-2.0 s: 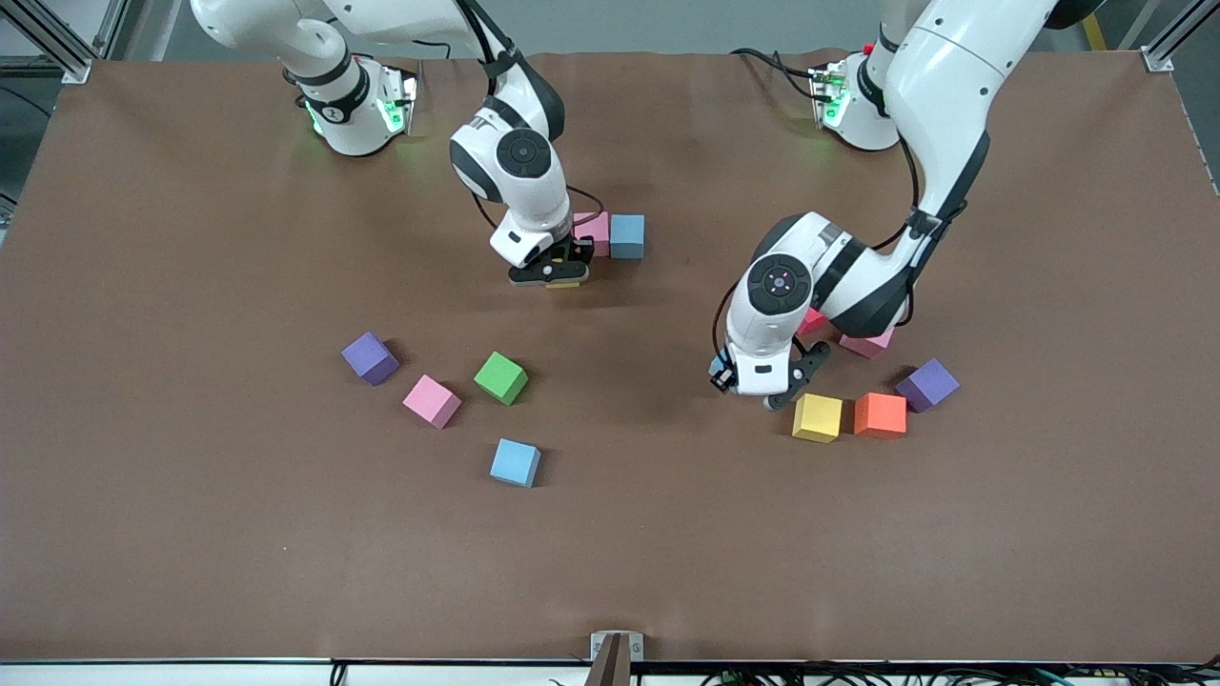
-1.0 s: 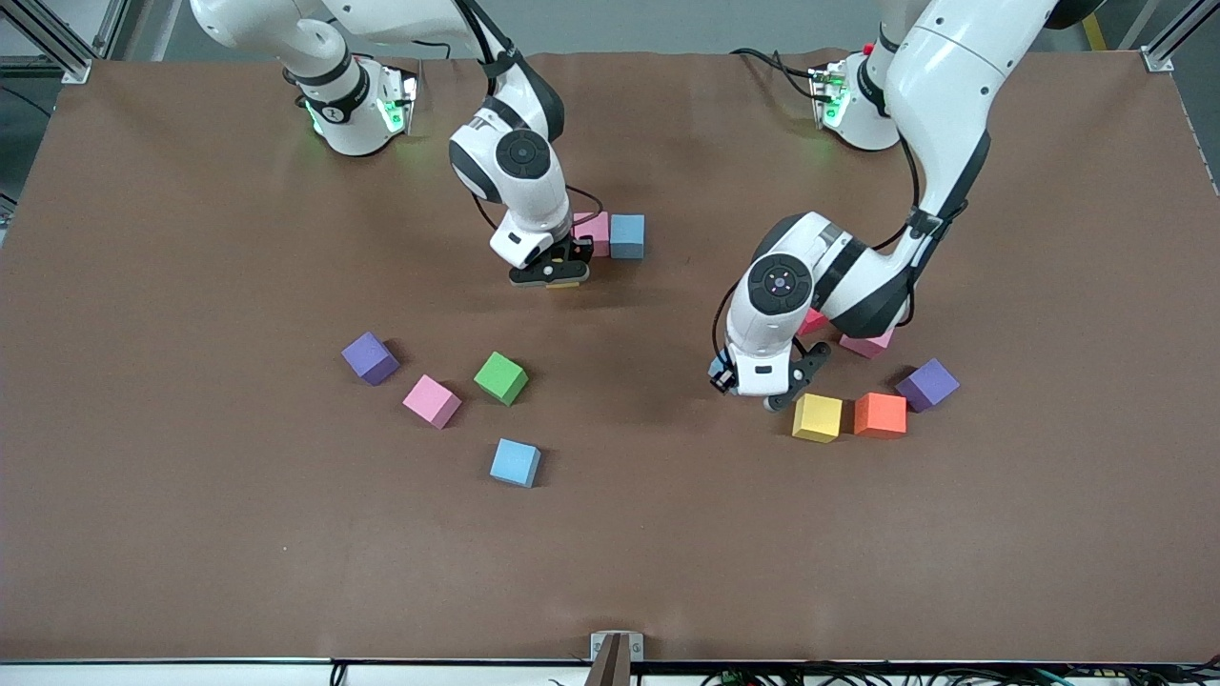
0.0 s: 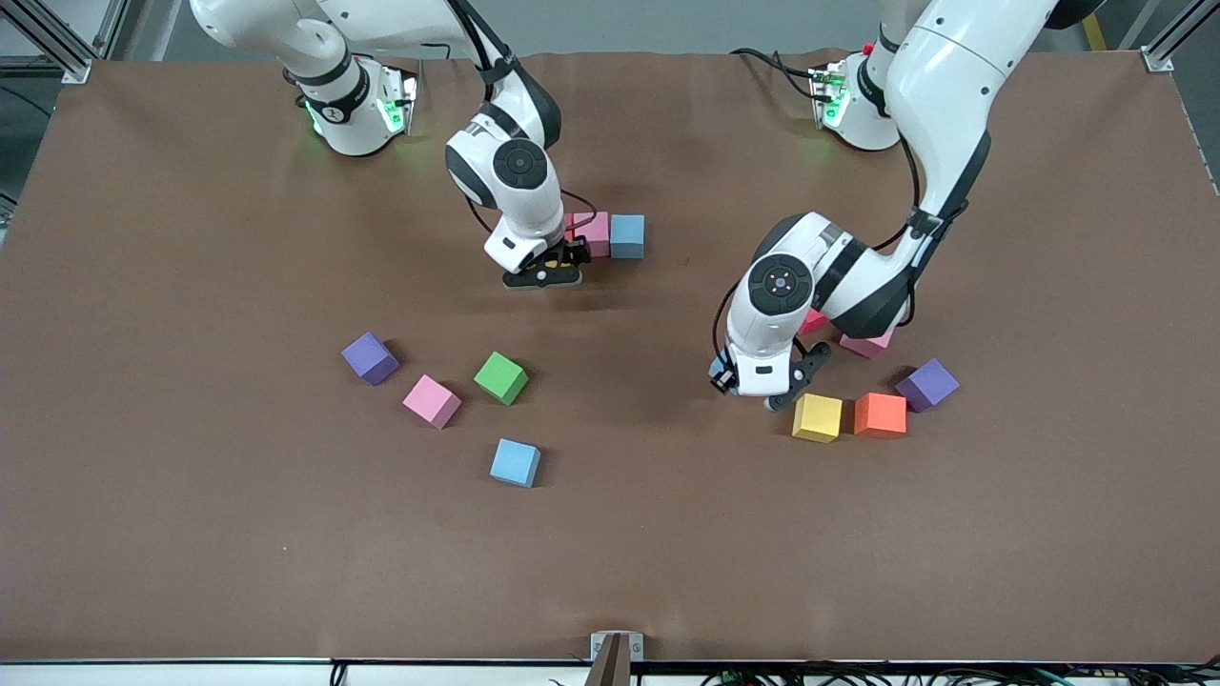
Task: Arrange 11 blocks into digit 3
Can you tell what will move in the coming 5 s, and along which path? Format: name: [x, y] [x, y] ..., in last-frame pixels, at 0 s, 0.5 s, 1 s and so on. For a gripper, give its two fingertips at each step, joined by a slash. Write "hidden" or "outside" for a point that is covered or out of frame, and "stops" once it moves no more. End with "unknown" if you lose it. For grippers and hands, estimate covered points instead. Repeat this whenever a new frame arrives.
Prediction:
green block: [501, 377] [501, 377] [501, 377] [501, 377] [501, 377] [501, 377] [502, 378] [503, 381] [505, 381] [514, 367] [539, 332]
robot's right gripper: [527, 272]/[574, 268] [531, 271]/[579, 269] [491, 288]/[542, 293] [425, 319]/[474, 336] [452, 346]/[498, 372] [465, 372]/[509, 397] [470, 378]/[510, 406] [475, 372]/[513, 400] [486, 376]/[510, 394] [499, 363]/[528, 368] [526, 343]/[556, 341]

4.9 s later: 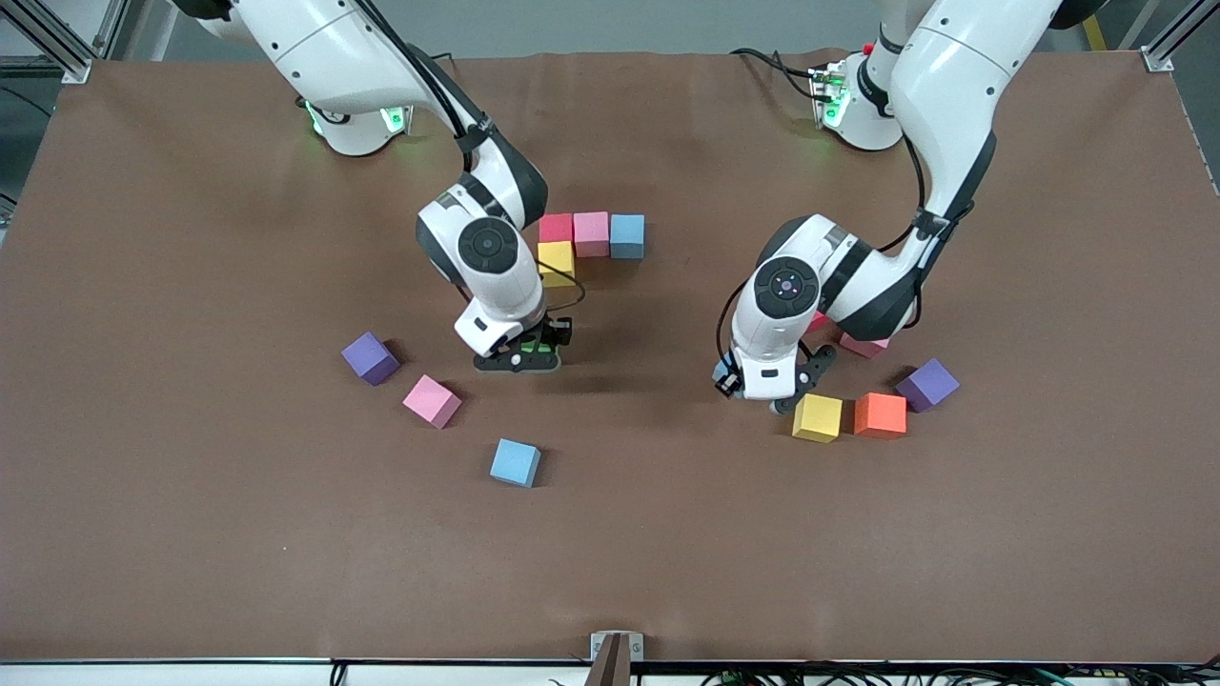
green block: [536, 339] [549, 312] [556, 297] stops
robot's right gripper: [522, 349]/[552, 348] [527, 318]/[556, 315] [540, 306]/[569, 303] stops

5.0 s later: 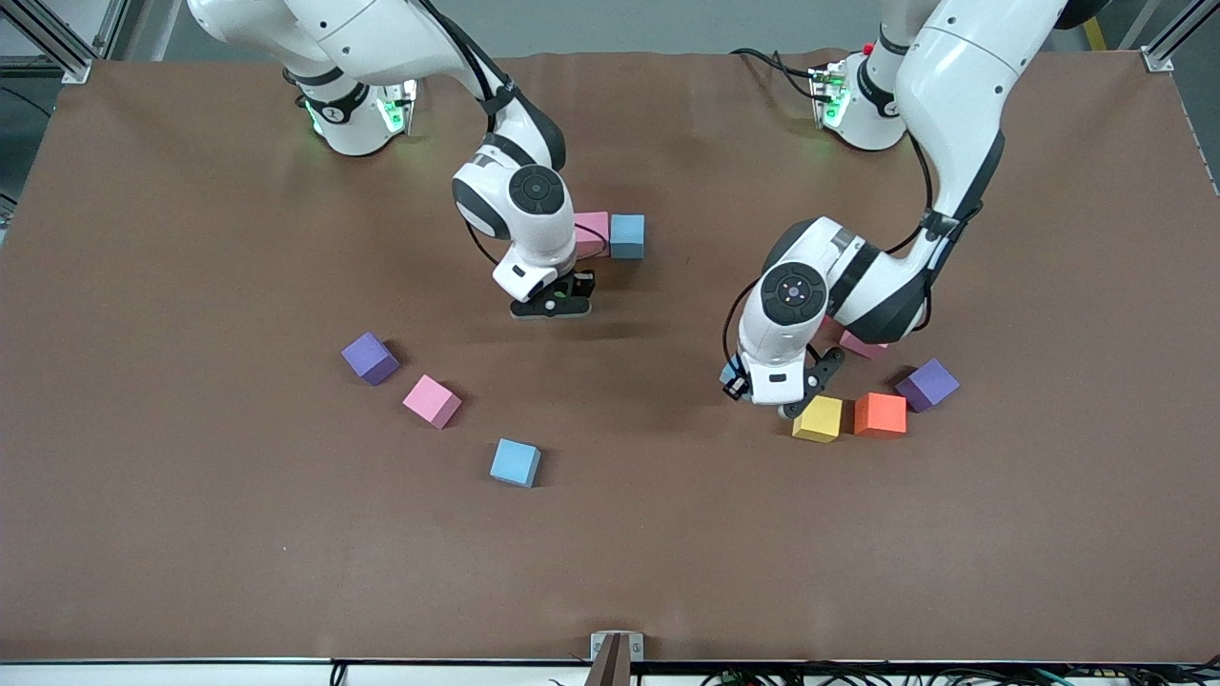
robot's right gripper: [543, 304]/[571, 303] [542, 304]/[571, 302] [542, 303]/[570, 302] [542, 303]/[570, 302] [543, 303]/[571, 302] [544, 303]/[573, 301] [544, 303]/[572, 302] [542, 303]/[571, 302] [535, 303]/[577, 301] [524, 308]/[573, 308] [469, 318]/[522, 327]

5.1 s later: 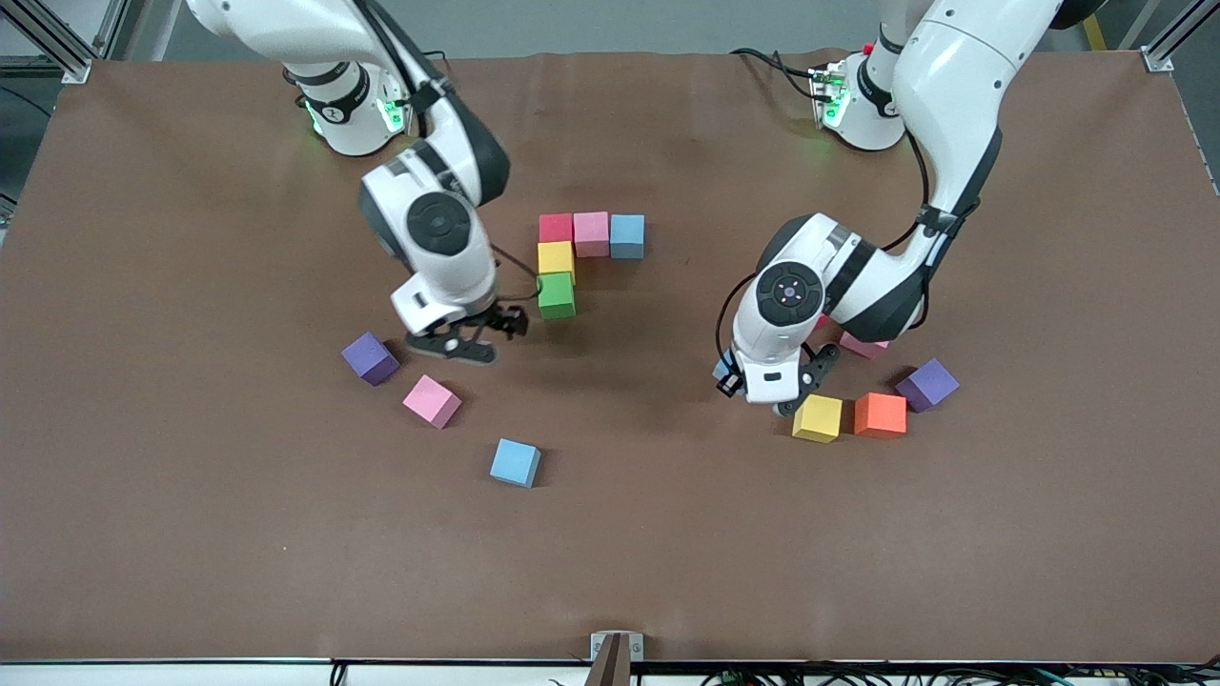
blue block: [736, 373] [692, 347] [642, 322] [615, 304] [597, 292] stops
pink block: [431, 400] [431, 400] [433, 400] [435, 400] [446, 398] [500, 378] [529, 358] [545, 343] [556, 334] stops
robot's left gripper: [734, 385]/[753, 362] [693, 360]/[706, 334] [647, 336]/[646, 308] [621, 316]/[618, 290] [603, 302]/[601, 277] [596, 305]/[595, 280] [595, 318]/[593, 275] [607, 313]/[610, 268] [667, 335]/[678, 288] [728, 328]/[755, 286] [780, 329]/[815, 295]
robot's right gripper: [455, 324]/[508, 335] [389, 358]/[438, 380] [404, 389]/[447, 412] [408, 396]/[442, 415] [427, 396]/[452, 408] [484, 374]/[513, 377] [512, 358]/[541, 358] [530, 345]/[559, 345] [536, 341]/[565, 340] stops

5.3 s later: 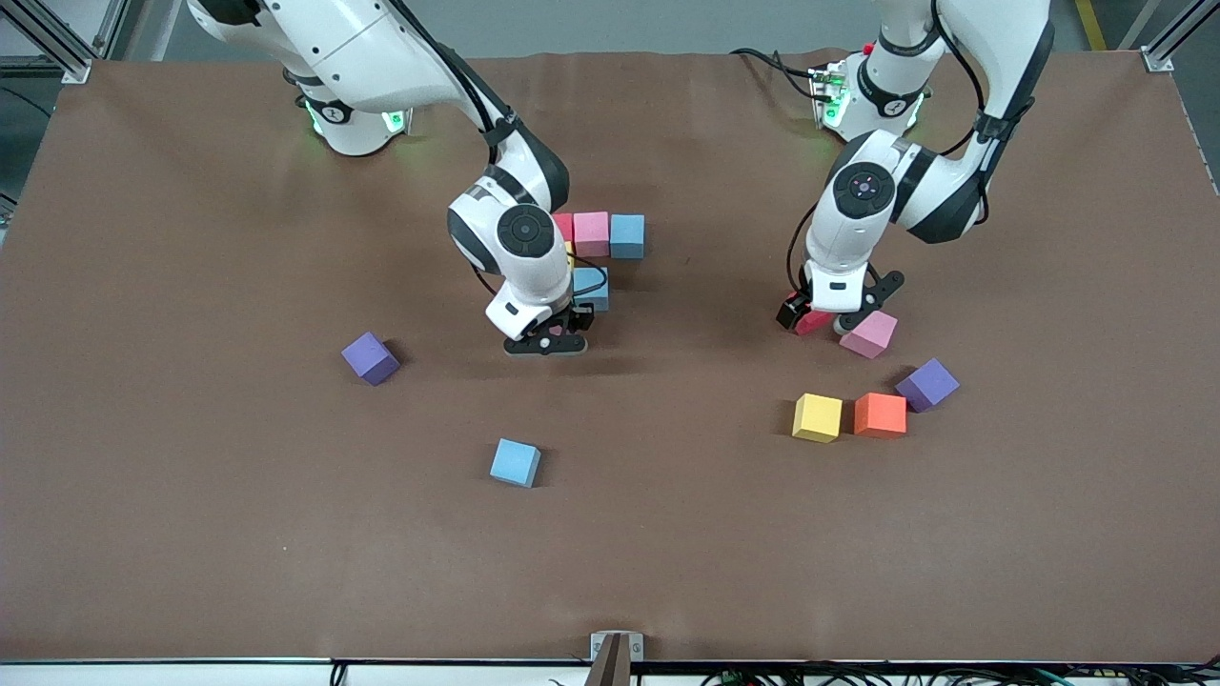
red block: [810, 307] [810, 307] [810, 309] [807, 313] [781, 323] [715, 313] [673, 306] [650, 302] [640, 294] [634, 292] [629, 292]
robot's left gripper: [792, 324]/[827, 293] [791, 318]/[826, 289] [790, 319]/[826, 291] [790, 321]/[823, 299] [771, 334]/[789, 314] [709, 325]/[715, 299] [670, 321]/[669, 295] [649, 317]/[646, 290] [639, 304]/[637, 278] [633, 305]/[631, 278] [627, 305]/[625, 279]
robot's right gripper: [542, 335]/[571, 334] [543, 334]/[572, 332] [543, 333]/[572, 332] [545, 330]/[574, 329] [546, 330]/[575, 328] [536, 330]/[585, 326] [503, 341]/[555, 343] [433, 371]/[486, 384] [448, 413]/[497, 434] [462, 449]/[511, 466] [487, 458]/[536, 472]

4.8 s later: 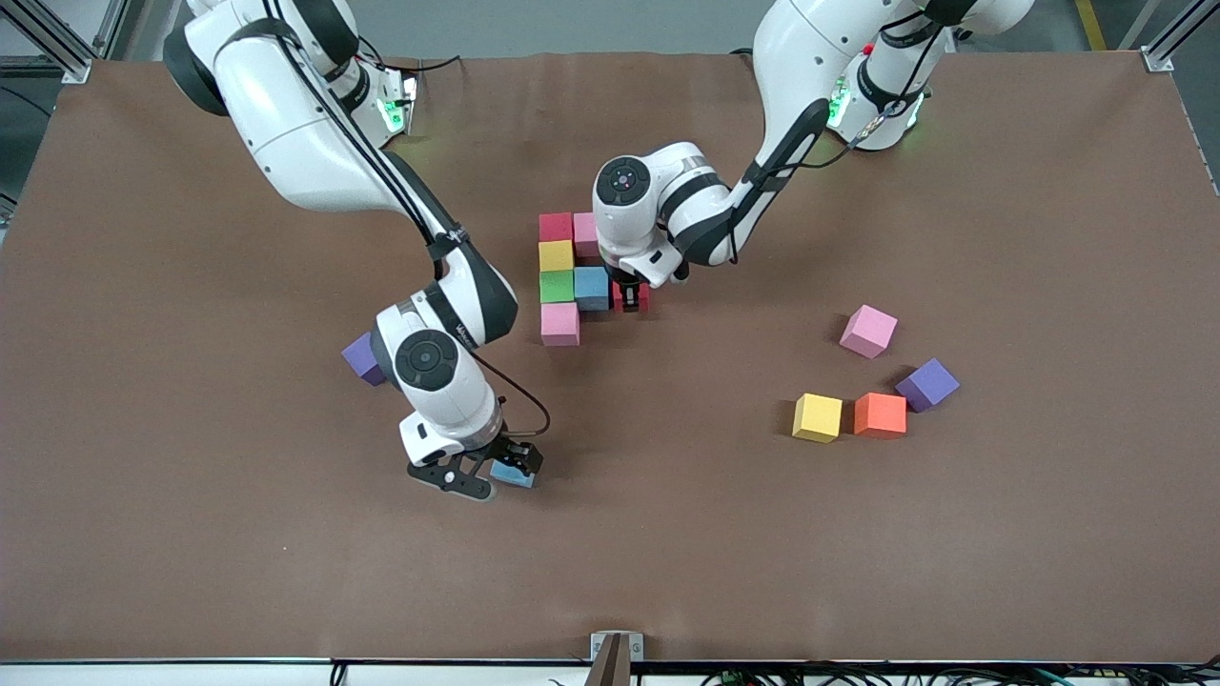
blue block: [515, 463] [515, 463] [513, 465] [514, 463] [531, 431] [556, 377] [560, 358] stops
robot's left gripper: [630, 305]/[627, 278] [626, 306]/[623, 279] [624, 313]/[621, 274] [634, 309]/[635, 264] [678, 328]/[683, 280] [767, 398]/[770, 346] [813, 425]/[819, 373] [817, 435]/[824, 385] [820, 438]/[828, 388] [820, 440]/[829, 391] [813, 437]/[819, 405]
robot's right gripper: [478, 457]/[528, 472] [493, 457]/[541, 470] [489, 462]/[531, 473] [495, 467]/[525, 475] [521, 433]/[552, 437] [548, 376]/[578, 375] [550, 368]/[580, 366] stops

